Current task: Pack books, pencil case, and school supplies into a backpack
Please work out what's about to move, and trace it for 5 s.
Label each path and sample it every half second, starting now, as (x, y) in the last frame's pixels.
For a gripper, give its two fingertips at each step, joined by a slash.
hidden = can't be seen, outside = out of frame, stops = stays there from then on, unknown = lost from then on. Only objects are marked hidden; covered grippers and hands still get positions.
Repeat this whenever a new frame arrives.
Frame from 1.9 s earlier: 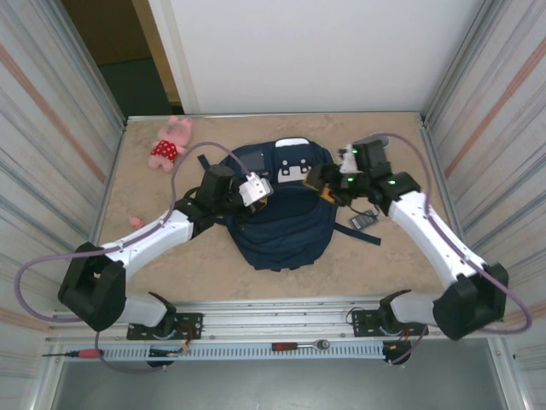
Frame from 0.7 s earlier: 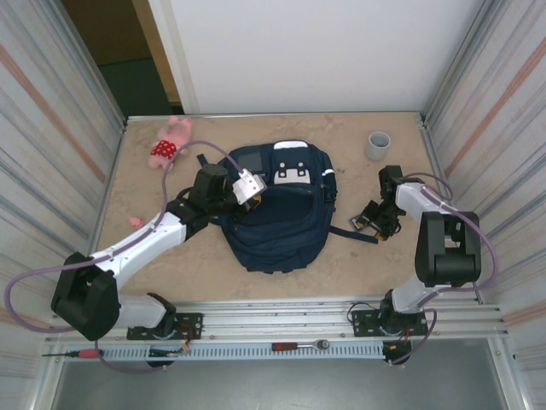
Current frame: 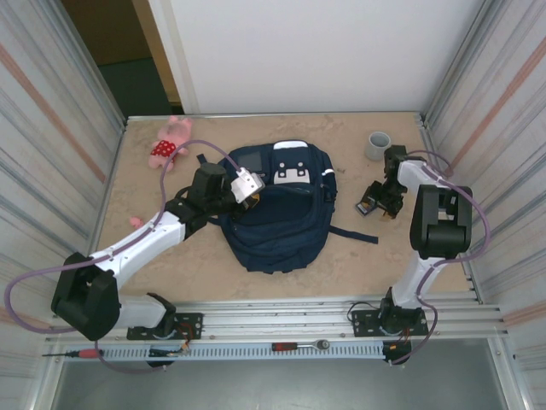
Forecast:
small grey calculator: (369, 204) (369, 205) (370, 206) (370, 206) (367, 206) (309, 166) (305, 166) (302, 165) (302, 166) (301, 164) (311, 164)
robot's left gripper: (255, 192)/(256, 193) (254, 191)/(255, 192) (254, 191)/(255, 192) (254, 191)/(255, 192) (255, 191)/(256, 192) (257, 188)/(258, 189) (256, 188)/(257, 189) (257, 201)/(258, 203) stops
robot's right gripper: (366, 207)/(382, 215) (358, 198)/(380, 211) (359, 205)/(375, 214) (360, 206)/(376, 215) (361, 206)/(374, 214) (333, 178)/(344, 179) (329, 184)/(347, 184) (318, 161)/(332, 171) (303, 157)/(319, 166) (309, 160)/(313, 162) (317, 155)/(319, 156)

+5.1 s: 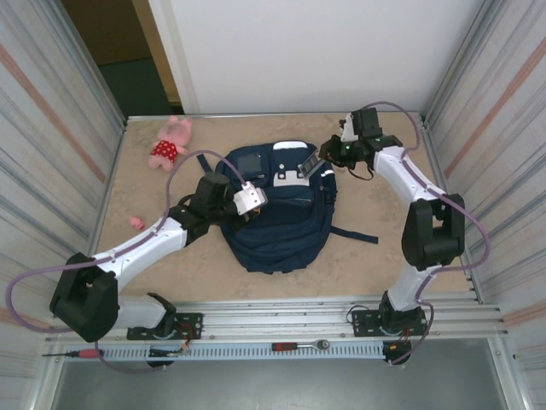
navy blue backpack: (276, 206) (276, 206) (276, 206) (276, 206) (276, 206) (276, 206) (277, 207) (277, 208) (279, 210) (284, 213) (288, 216)
small grey calculator: (312, 164) (349, 194) (365, 214) (366, 219) (364, 216) (344, 199) (296, 216) (277, 214) (277, 211) (282, 212) (287, 213)
robot's left gripper: (256, 203)/(257, 205) (256, 203)/(257, 205) (256, 203)/(257, 205) (256, 203)/(257, 205) (256, 203)/(257, 204) (257, 194)/(258, 195) (261, 190)/(262, 191) (265, 190)/(266, 191) (266, 191)/(267, 192) (270, 194)/(271, 195) (273, 195)/(273, 196)
robot's right gripper: (320, 155)/(322, 156) (361, 171)/(364, 172) (368, 204)/(370, 204) (366, 206)/(372, 206) (367, 211)/(369, 212) (354, 191)/(356, 192) (301, 219)/(303, 221) (282, 208)/(283, 210) (282, 201)/(286, 208) (293, 203)/(302, 217) (303, 211)/(306, 215)

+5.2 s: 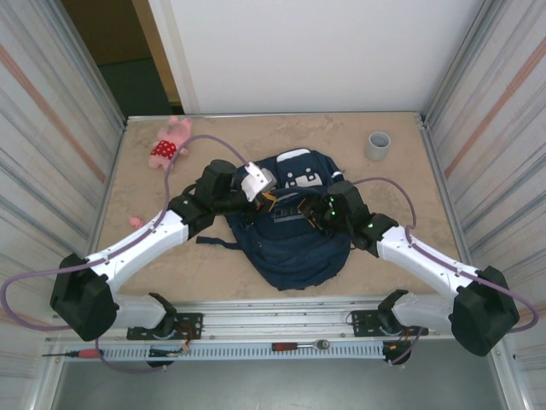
robot's left gripper: (273, 195)/(274, 197) (273, 194)/(273, 196) (275, 201)/(276, 202) (279, 202)/(280, 205) (256, 195)/(265, 208) (234, 198)/(241, 220) (249, 211)/(249, 230) (254, 221)/(254, 232) (253, 226)/(253, 227) (255, 231)/(255, 232) (255, 232)/(255, 233)
robot's right gripper: (301, 209)/(307, 216) (308, 207)/(314, 212) (305, 202)/(322, 189) (297, 211)/(305, 189) (306, 195)/(307, 195) (308, 195)/(308, 195) (306, 196)/(307, 195) (306, 193)/(307, 193) (308, 191)/(308, 190) (308, 199)/(322, 194) (285, 236)/(298, 246)

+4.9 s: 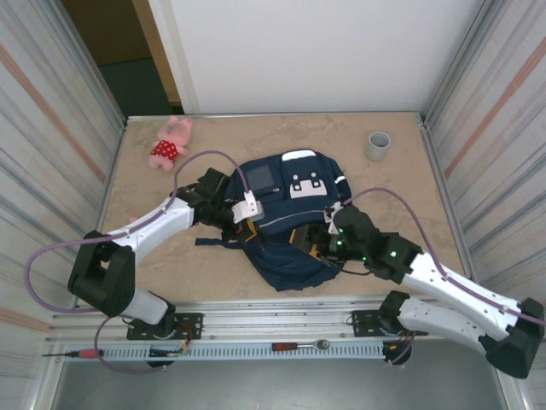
navy blue backpack: (291, 218) (291, 218) (295, 214) (299, 211) (304, 208) (304, 208) (302, 209) (300, 211) stops
robot's left gripper: (255, 232)/(255, 233) (257, 234)/(257, 235) (262, 245)/(262, 246) (274, 237)/(274, 256) (268, 217)/(268, 242) (282, 215)/(280, 237) (288, 217)/(288, 226) (279, 222)/(279, 223) stops
robot's right gripper: (292, 240)/(305, 249) (282, 227)/(286, 232) (277, 224)/(278, 225) (289, 212)/(290, 213) (301, 207)/(302, 207) (301, 208)/(302, 209) (301, 209)/(302, 209) (303, 207)/(312, 209) (307, 238)/(323, 236) (288, 238)/(303, 236) (296, 240)/(297, 240)

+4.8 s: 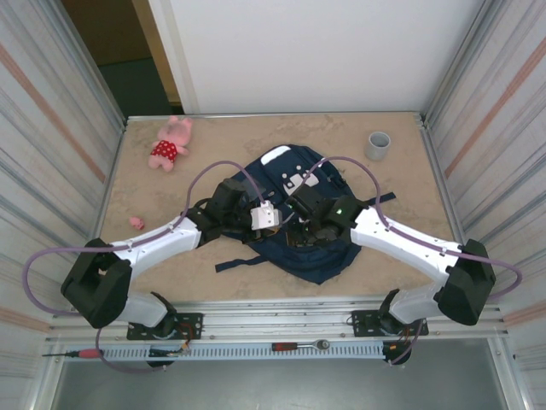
navy blue backpack: (299, 213) (298, 213) (295, 213) (293, 214) (295, 211) (296, 208) (294, 208) (291, 208) (288, 208) (285, 208) (282, 208)
robot's left gripper: (277, 224)/(278, 224) (275, 220)/(275, 221) (259, 204)/(265, 217) (241, 220)/(251, 215) (251, 202)/(261, 195) (240, 195)/(251, 185) (259, 217)/(266, 209) (260, 213)/(261, 212) (248, 210)/(250, 209) (223, 201)/(234, 193) (260, 193)/(269, 212)
robot's right gripper: (292, 241)/(298, 240) (313, 236)/(314, 236) (313, 241)/(314, 241) (298, 245)/(299, 245) (274, 244)/(275, 243) (266, 233)/(267, 233) (266, 234)/(266, 234) (273, 233)/(274, 233) (309, 231)/(310, 231) (301, 231)/(301, 231) (296, 231)/(297, 231)

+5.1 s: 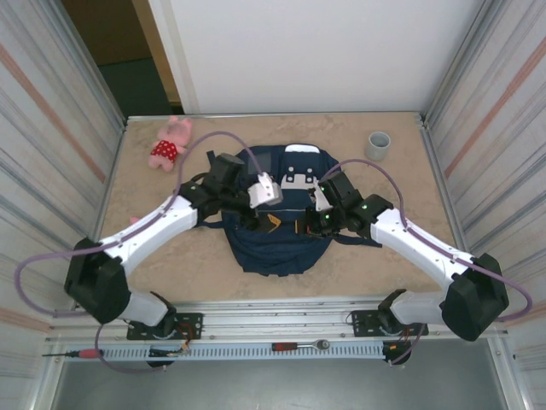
robot's left gripper: (274, 198)/(278, 220) (286, 220)/(286, 221) (283, 219)/(283, 221) (285, 221)/(285, 222) (253, 182)/(263, 199) (250, 219)/(258, 223) (234, 208)/(248, 213) (159, 186)/(191, 186) (158, 201)/(189, 201) (154, 186)/(184, 185) (162, 190)/(191, 191)
robot's right gripper: (297, 231)/(297, 231) (304, 230)/(304, 230) (320, 222)/(320, 222) (322, 213)/(323, 214) (332, 186)/(343, 189) (308, 224)/(313, 226) (311, 207)/(319, 210) (377, 170)/(406, 180) (375, 194)/(403, 202) (365, 194)/(391, 198) (363, 188)/(391, 191)

